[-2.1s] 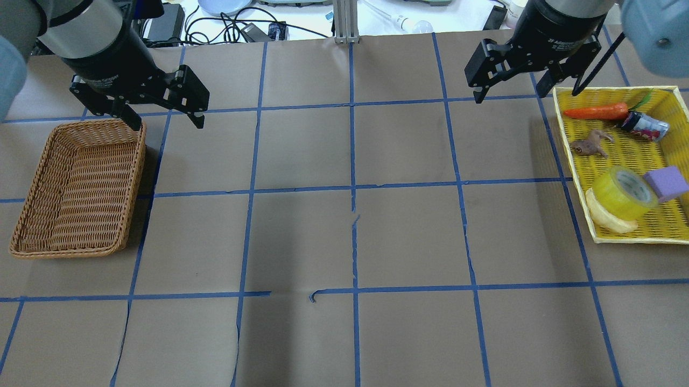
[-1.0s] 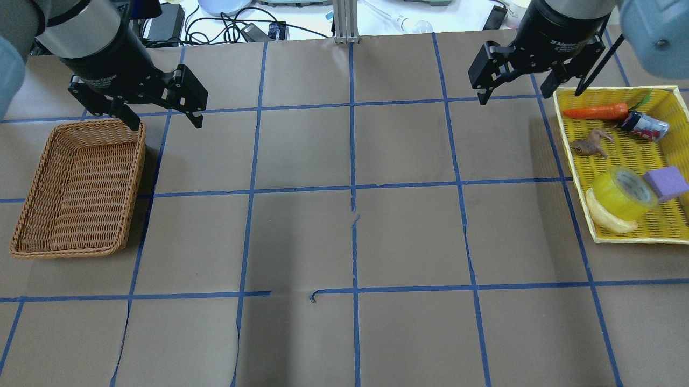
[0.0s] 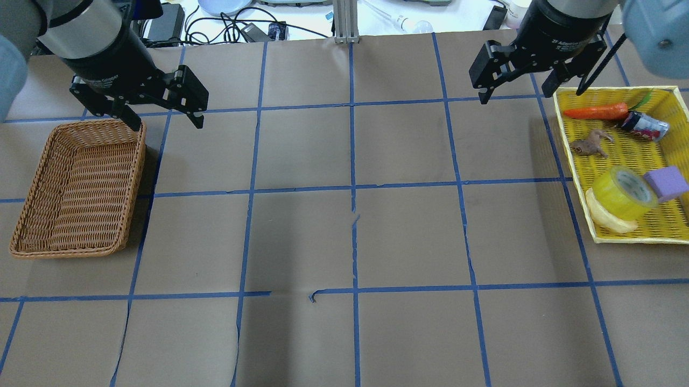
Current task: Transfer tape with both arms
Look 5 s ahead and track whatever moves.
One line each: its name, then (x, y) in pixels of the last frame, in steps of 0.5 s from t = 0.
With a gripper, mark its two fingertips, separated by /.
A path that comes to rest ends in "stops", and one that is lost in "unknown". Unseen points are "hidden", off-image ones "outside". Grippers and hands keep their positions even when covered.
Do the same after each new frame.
robot's right gripper: (484, 99)/(543, 93) (484, 99)/(542, 94) (484, 100)/(542, 94) (484, 100)/(542, 95) (483, 101)/(541, 96) (485, 101)/(543, 95) (496, 98)/(555, 93) (612, 111)/(669, 100) (656, 153)/(688, 141) (626, 193)/(647, 182) (611, 203)/(622, 197)

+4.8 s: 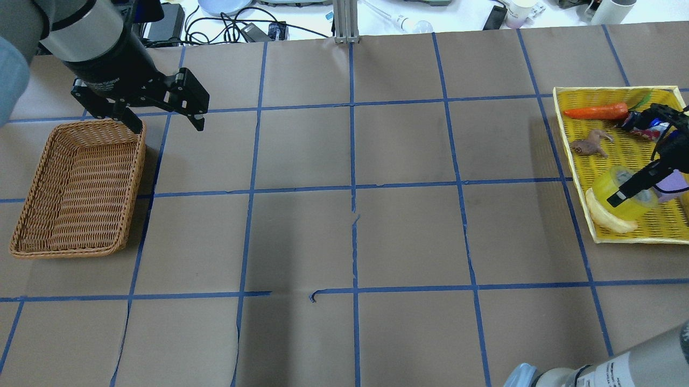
yellow tape roll: (624, 193) (621, 185) (585, 141) (497, 121) (399, 153) (359, 167) (350, 157) (349, 153) (350, 149) stops
robot's left gripper: (142, 129)/(200, 126) (143, 129)/(200, 126) (143, 129)/(200, 126) (143, 129)/(200, 126) (142, 129)/(200, 126) (142, 128)/(200, 125) (141, 126)/(198, 123) (132, 116)/(192, 113) (135, 108)/(193, 104) (173, 89)/(223, 86) (235, 90)/(276, 87)
robot's right gripper: (612, 202)/(629, 193) (619, 191)/(624, 189) (600, 133)/(608, 130) (465, 111)/(475, 110) (360, 148)/(370, 149) (331, 174)/(340, 175) (326, 152)/(334, 153) (328, 139)/(341, 140) (342, 109)/(381, 111) (406, 100)/(460, 95) (443, 100)/(500, 91)

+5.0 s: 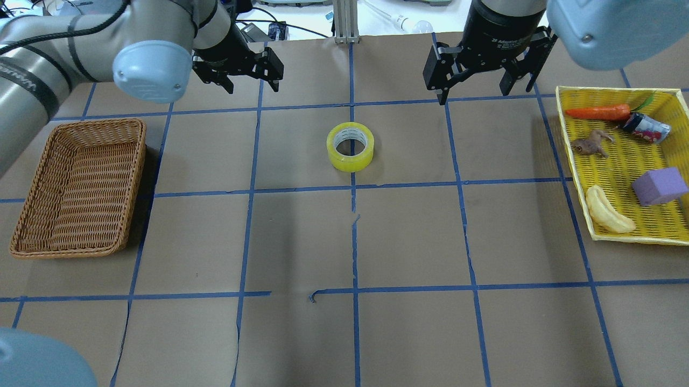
yellow tape roll: (350, 146) (350, 146) (350, 146) (350, 146) (333, 135) (239, 114) (132, 129) (93, 151) (93, 166) stops
robot's left gripper: (233, 89)/(275, 87) (287, 105)/(324, 100) (308, 132)/(343, 126) (315, 150)/(337, 146) (314, 139)/(323, 137) (220, 114)/(229, 113) (108, 132)/(117, 130) (64, 152)/(73, 152) (70, 162)/(78, 163) (53, 152)/(86, 154) (89, 119)/(129, 122)

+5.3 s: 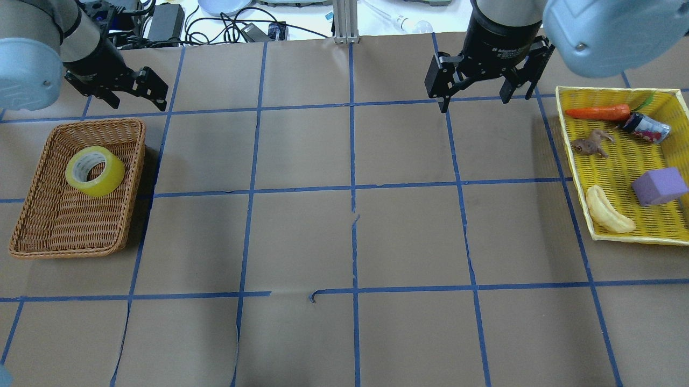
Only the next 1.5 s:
robot's left gripper: (120, 104)/(164, 106) (131, 101)/(185, 101) (124, 104)/(181, 105) (125, 106)/(182, 107)

